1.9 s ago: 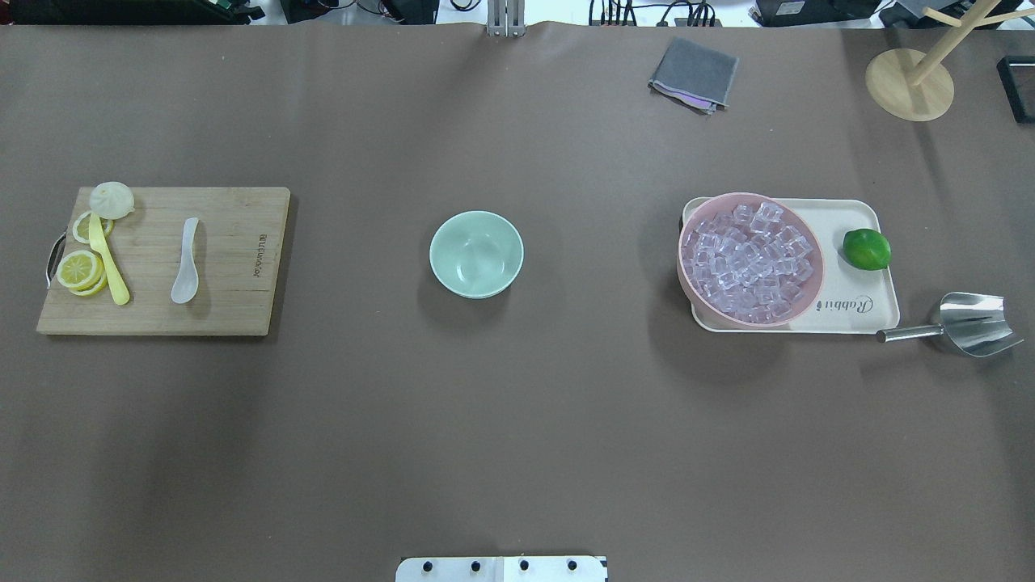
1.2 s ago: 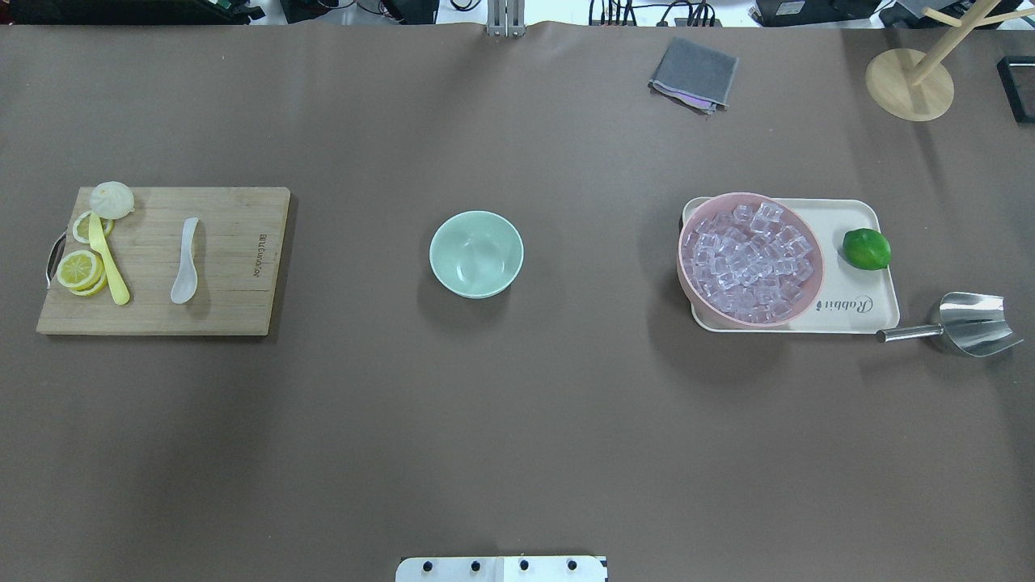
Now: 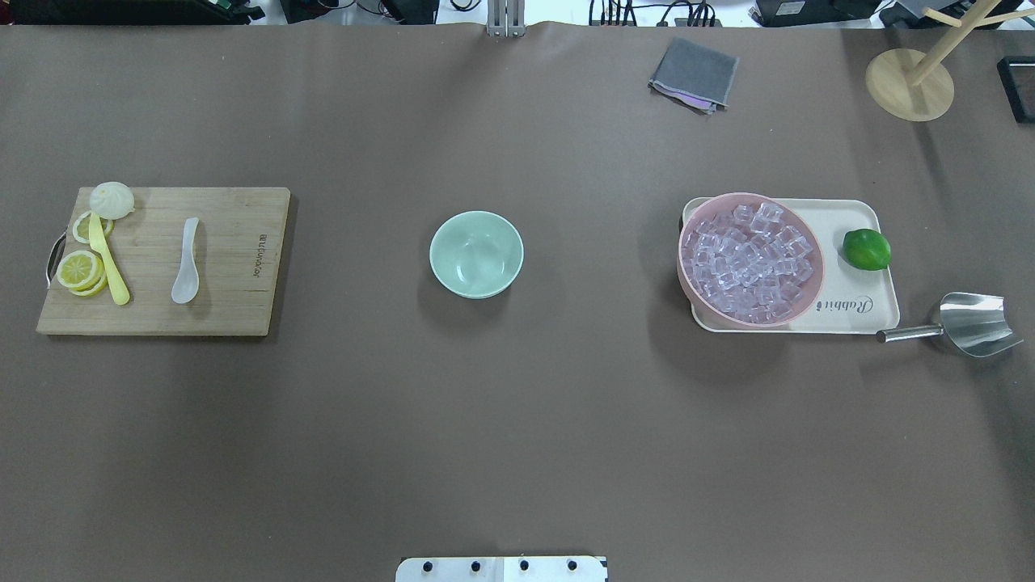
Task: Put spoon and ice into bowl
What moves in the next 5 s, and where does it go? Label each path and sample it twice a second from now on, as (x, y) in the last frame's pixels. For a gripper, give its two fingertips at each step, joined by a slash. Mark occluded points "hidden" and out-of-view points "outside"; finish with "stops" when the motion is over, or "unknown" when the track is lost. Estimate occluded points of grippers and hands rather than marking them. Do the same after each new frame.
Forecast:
white ceramic spoon: (188, 264) (188, 264) (188, 264) (188, 264) (188, 264) (188, 264) (189, 261) (252, 236) (379, 238) (450, 242) (467, 245)
robot's left gripper: outside outside/(12, 149) (72, 184)/(128, 186) (127, 208)/(184, 209) (162, 225)/(205, 225) (179, 237)/(209, 237) (194, 235)/(204, 236) (246, 207)/(256, 204) (368, 211)/(376, 205) (440, 218)/(447, 210) (439, 246)/(470, 223)
robot's right gripper: outside (977, 213)/outside (860, 221)/(924, 230) (813, 216)/(880, 224) (807, 219)/(874, 227) (805, 221)/(873, 228) (804, 221)/(872, 228) (792, 222)/(858, 234) (771, 226)/(836, 243) (767, 229)/(831, 246) (763, 229)/(827, 245)

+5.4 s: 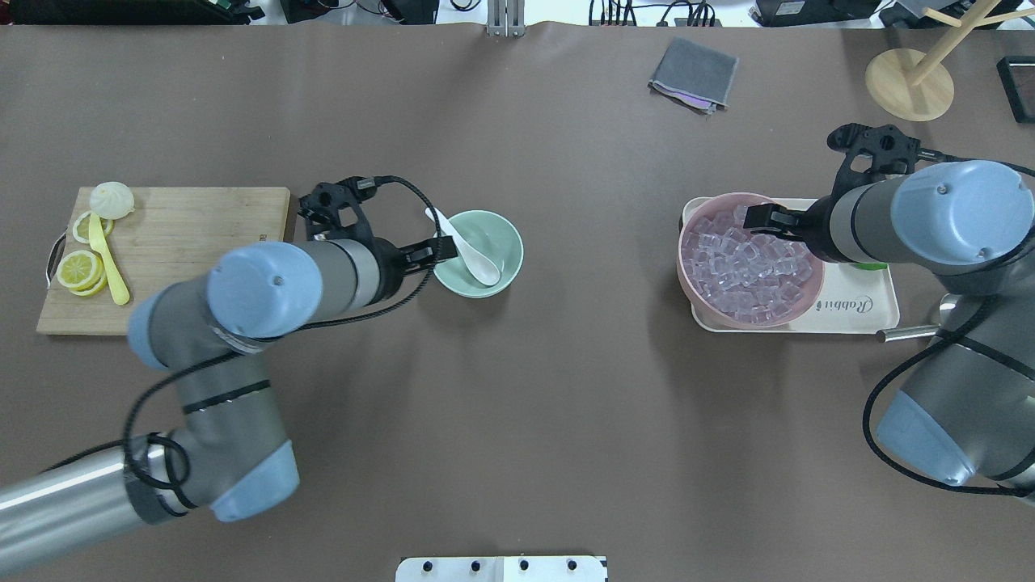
clear ice cube: (726, 222) (726, 222) (726, 221) (726, 218) (723, 213) (702, 199) (654, 191) (556, 215) hidden hidden (471, 280)
robot's left gripper: (393, 268)/(447, 249) (237, 238)/(295, 243) (184, 231)/(243, 240) (180, 232)/(239, 242) (181, 233)/(239, 242) (183, 232)/(241, 242) (122, 201)/(179, 217) outside/(20, 172) outside outside outside
robot's right gripper: (754, 228)/(819, 244) (746, 240)/(806, 250) (737, 218)/(780, 220) (743, 208)/(784, 207) (747, 210)/(783, 210) (737, 201)/(762, 201) (678, 189)/(703, 193) (594, 230)/(616, 238) (504, 252)/(526, 261) (455, 248)/(496, 266) (443, 237)/(501, 259)

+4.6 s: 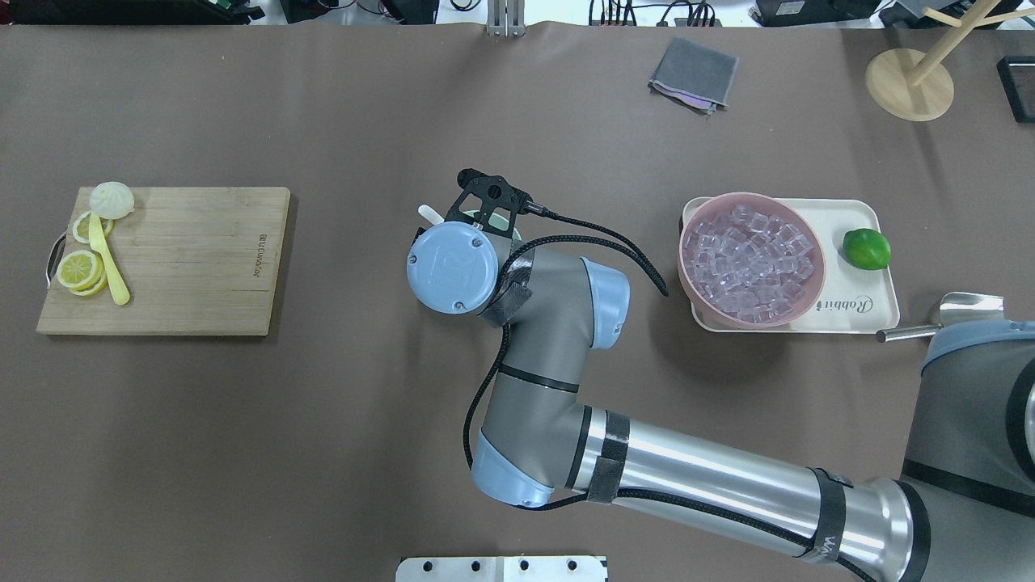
robot's right gripper: (452, 248)/(496, 267) (445, 235)/(503, 256) (556, 196)/(618, 211) (771, 175)/(839, 172) (1025, 243)/outside outside outside outside stops

